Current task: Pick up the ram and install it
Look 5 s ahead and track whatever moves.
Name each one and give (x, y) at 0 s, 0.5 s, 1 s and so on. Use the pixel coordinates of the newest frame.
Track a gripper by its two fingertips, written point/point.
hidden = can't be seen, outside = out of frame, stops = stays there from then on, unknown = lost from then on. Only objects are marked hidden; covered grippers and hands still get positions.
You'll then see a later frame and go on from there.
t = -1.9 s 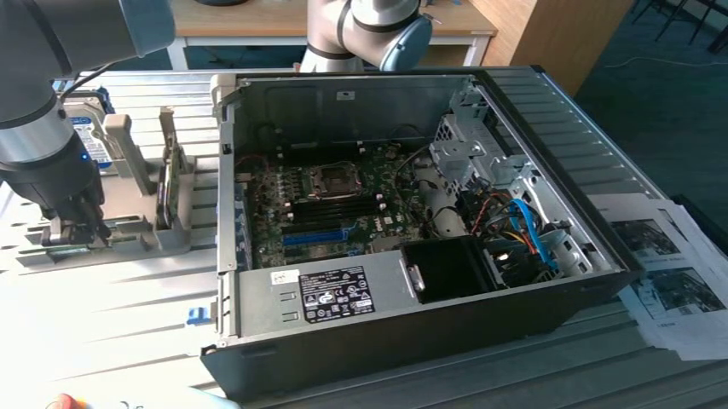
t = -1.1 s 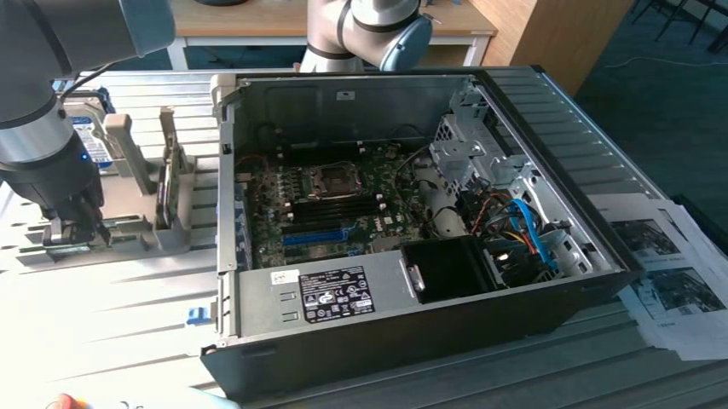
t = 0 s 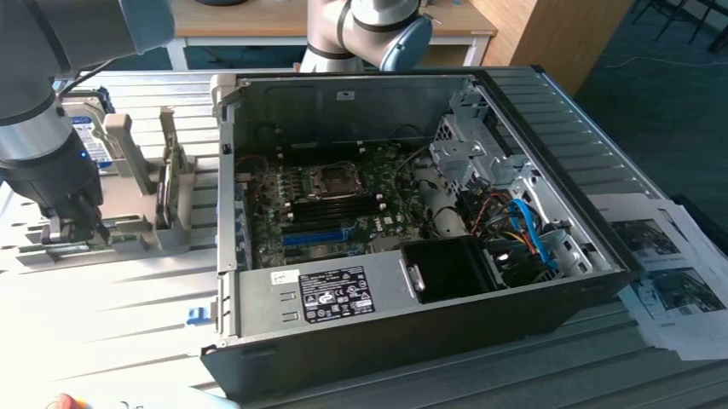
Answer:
green RAM stick: (81, 245) (79, 243) (76, 241) (74, 238) (72, 235) (70, 232) (66, 229) (62, 225) (58, 221) (54, 216) (50, 211)
gripper: (140, 232)/(139, 233) (139, 230)/(138, 231) (138, 228)/(137, 229) (136, 225)/(136, 226) (135, 222)/(134, 223) (133, 219)/(133, 220) (131, 215)/(131, 216) (129, 210)/(128, 211) (126, 205)/(126, 206) (124, 200)/(123, 201) (121, 195)/(121, 196)

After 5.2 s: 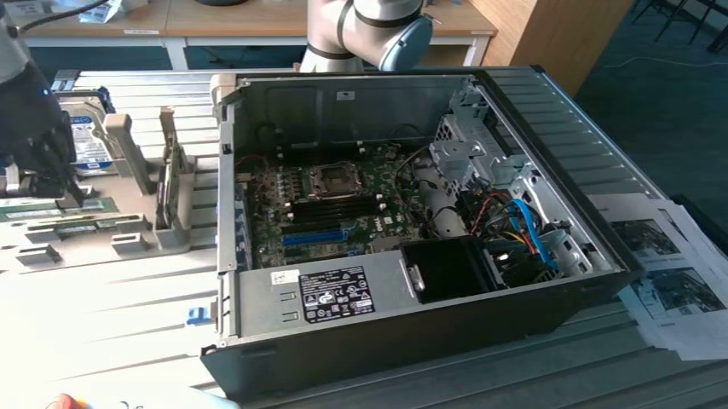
green RAM stick: (48, 209) (45, 204) (41, 199) (36, 194) (32, 188) (27, 181) (22, 174) (17, 167) (13, 160) (8, 153) (5, 149)
gripper: (120, 193)/(120, 194) (118, 188)/(117, 189) (115, 183)/(114, 184) (112, 177)/(111, 178) (108, 170)/(108, 171) (105, 163)/(104, 164) (101, 156)/(100, 157) (97, 148)/(96, 149) (93, 140)/(93, 141) (90, 133)/(89, 134) (88, 129)/(87, 130)

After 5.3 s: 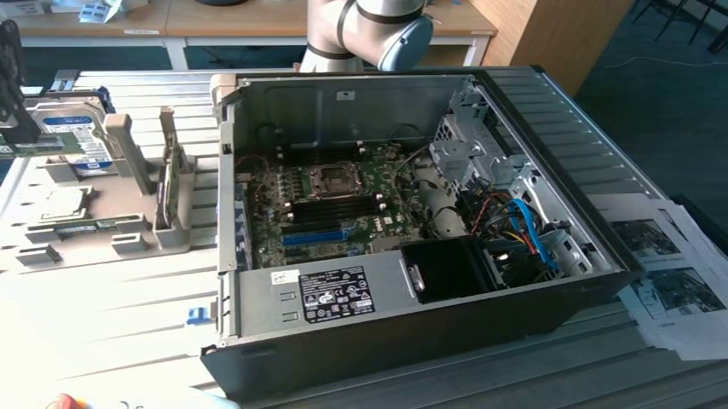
green RAM stick: (3, 148) (4, 148) (11, 146) (20, 145) (31, 144) (41, 144) (52, 143) (62, 143) (73, 142) (83, 141) (93, 140)
gripper: (88, 129)/(87, 130) (89, 129)/(88, 130) (95, 130)/(94, 131) (103, 130)/(103, 131) (113, 131)/(113, 131) (123, 131)/(122, 132) (132, 131)/(131, 132) (140, 132)/(140, 133) (149, 132)/(148, 133) (159, 133)/(158, 134) (168, 133)/(168, 134)

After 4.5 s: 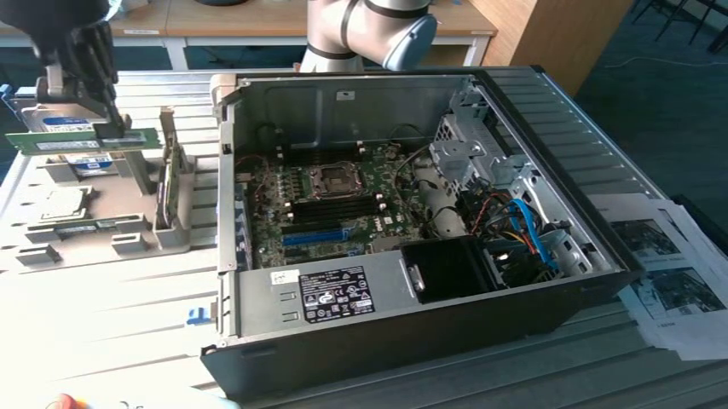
green RAM stick: (83, 141) (93, 140) (98, 137) (101, 135) (104, 135) (118, 134) (129, 134) (142, 134) (154, 133) (169, 132) (183, 132)
gripper: (159, 133)/(158, 134) (168, 133)/(168, 134) (171, 130)/(170, 131) (170, 129)/(170, 130) (175, 129)/(174, 130) (186, 130)/(186, 131) (197, 130)/(196, 131) (207, 131)/(207, 132) (218, 131)/(218, 132) (230, 132)/(230, 133) (242, 133)/(242, 134)

